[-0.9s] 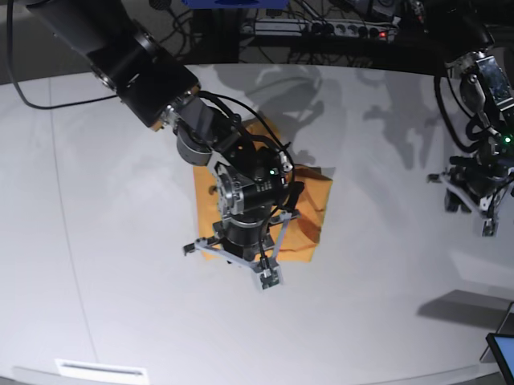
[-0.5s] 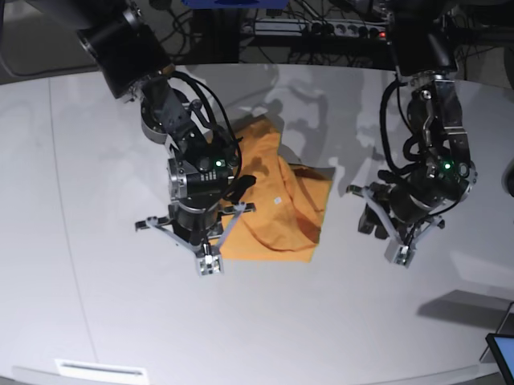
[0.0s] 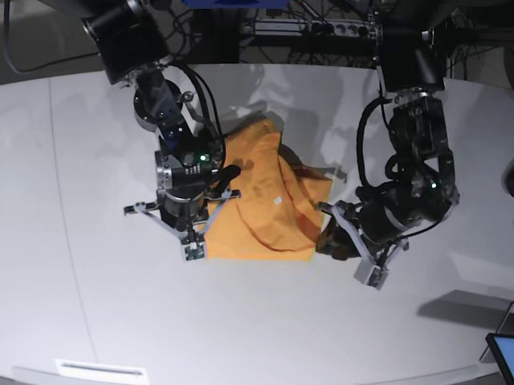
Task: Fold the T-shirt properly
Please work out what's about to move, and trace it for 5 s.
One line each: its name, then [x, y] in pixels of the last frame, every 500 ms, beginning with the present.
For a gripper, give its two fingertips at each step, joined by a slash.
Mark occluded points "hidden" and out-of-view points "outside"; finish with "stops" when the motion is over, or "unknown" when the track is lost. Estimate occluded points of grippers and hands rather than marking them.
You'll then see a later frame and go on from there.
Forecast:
orange T-shirt: [261, 202] [262, 204] [272, 208] [288, 213] [288, 213] [300, 216] [319, 218] stops
robot's left gripper: [326, 244]/[313, 238] [291, 231]/[280, 225] [333, 231]/[322, 228] [332, 231]/[322, 228] [332, 231]/[322, 228] [359, 263]/[347, 261] [430, 249]/[416, 245] [460, 228]/[443, 225] outside outside outside
robot's right gripper: [179, 227]/[179, 227] [181, 212]/[180, 213] [194, 202]/[193, 202] [258, 203]/[257, 204] [267, 191]/[266, 192] [244, 224]/[234, 229] [140, 214]/[129, 216] [107, 184]/[97, 184] [23, 116]/[15, 113] [8, 25]/[1, 22] outside

